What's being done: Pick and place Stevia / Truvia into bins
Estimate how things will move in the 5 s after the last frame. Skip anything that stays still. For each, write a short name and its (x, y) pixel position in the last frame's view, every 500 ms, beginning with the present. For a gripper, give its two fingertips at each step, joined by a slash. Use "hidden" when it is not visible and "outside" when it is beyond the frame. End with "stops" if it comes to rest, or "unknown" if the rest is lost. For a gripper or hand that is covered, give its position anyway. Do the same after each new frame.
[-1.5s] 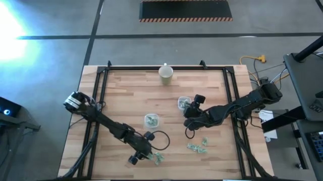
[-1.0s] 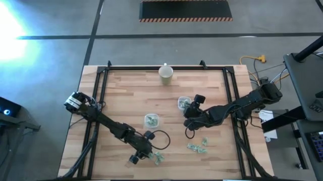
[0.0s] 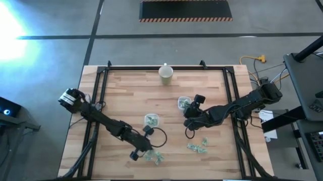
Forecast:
green sweetener packet: (150, 153) (151, 141) (152, 129) (152, 122) stops
green sweetener packet: (191, 146) (191, 146) (191, 146) (191, 146) (191, 146) (191, 146) (191, 146) (191, 146) (185, 128) (182, 108) (184, 104)
robot's left gripper: (152, 148)/(152, 148) (151, 117)/(151, 117) (149, 116)/(149, 116) stops
robot's right gripper: (185, 106)/(186, 104) (185, 106)/(186, 104) (185, 106)/(186, 104) (186, 121)/(186, 119) (191, 140)/(191, 138) (193, 147)/(193, 143) (193, 147)/(194, 142) (194, 145)/(194, 144) (183, 125)/(183, 125) (186, 102)/(186, 102) (187, 100)/(187, 100)

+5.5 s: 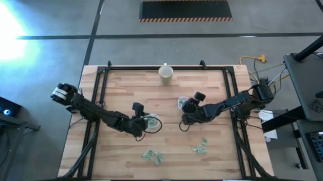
green sweetener packet: (150, 152) (150, 152) (150, 152) (150, 152) (150, 152) (150, 152) (150, 152) (152, 133) (152, 123) stops
robot's left gripper: (149, 113)/(149, 118) (150, 125)/(149, 130) (153, 145)/(149, 149) (155, 149)/(152, 153) (153, 151)/(152, 154) (153, 152)/(152, 153) (153, 151)/(153, 151) (156, 135)/(156, 135) (150, 119)/(150, 119) (151, 117)/(151, 118) (151, 115)/(151, 120)
robot's right gripper: (187, 102)/(188, 100) (187, 105)/(189, 101) (187, 108)/(189, 105) (187, 108)/(189, 105) (187, 108)/(188, 105) (187, 108)/(188, 105) (187, 108)/(188, 105) (187, 111)/(188, 108) (182, 110)/(182, 108) (182, 112)/(183, 110) (190, 130)/(190, 128)

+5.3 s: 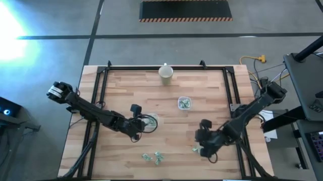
green sweetener packet: hidden hidden hidden hidden hidden hidden (197, 133) (188, 103) hidden hidden hidden
robot's right gripper: (195, 140)/(195, 138) (201, 146)/(201, 143) (204, 144)/(205, 140) (205, 142)/(207, 137) (204, 143)/(206, 137) (205, 141)/(205, 140) (197, 132)/(197, 132) (191, 101)/(191, 101) (185, 100)/(186, 100) stops

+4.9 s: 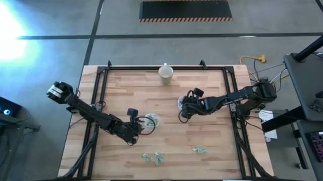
green sweetener packet: (147, 157) (147, 157) (147, 157) (147, 157) (147, 157) (147, 157) (148, 157) (151, 150) (154, 132) (153, 121) (152, 120)
robot's left gripper: (144, 122)/(144, 127) (144, 122)/(144, 127) (143, 137)/(141, 143) (148, 152)/(145, 157) (151, 156)/(147, 161) (150, 157)/(147, 161) (149, 157)/(148, 159) (153, 153)/(153, 153) (155, 127)/(155, 127) (154, 121)/(154, 121) (152, 118)/(153, 121)
robot's right gripper: (186, 100)/(186, 100) (185, 101)/(187, 98) (187, 122)/(187, 117) (190, 132)/(190, 128) stops

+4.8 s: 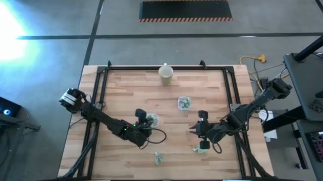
green sweetener packet: (197, 148) (197, 148) (197, 148) (197, 148) hidden hidden hidden hidden (189, 141) (184, 120) (185, 101)
robot's left gripper: (152, 119)/(152, 121) (151, 118)/(151, 122) (143, 127)/(143, 132) (139, 146)/(138, 151) (138, 150)/(136, 155) stops
robot's right gripper: (190, 131)/(190, 129) (190, 131)/(190, 129) (189, 132)/(189, 130) (187, 133)/(187, 131) (189, 147)/(188, 145) (197, 153)/(197, 151) (196, 152)/(195, 148) (195, 149)/(195, 149) (188, 145)/(188, 145) (184, 120)/(184, 119) (185, 101)/(185, 101)

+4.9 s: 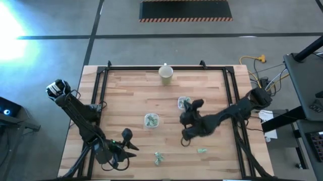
robot's left gripper: (138, 150)/(136, 155) (138, 150)/(136, 155) (138, 150)/(136, 155) (139, 149)/(137, 153) (137, 124)/(139, 129) (138, 126)/(139, 130) (141, 139)/(140, 144) (146, 152)/(144, 157) (155, 152)/(152, 157) (159, 151)/(156, 156) (159, 153)/(157, 157)
robot's right gripper: (185, 102)/(185, 102) (185, 101)/(185, 101) (185, 103)/(185, 101) (185, 102)/(187, 99) (188, 107)/(190, 103) (190, 121)/(191, 117) (191, 128)/(191, 125) (191, 131)/(192, 128) stops

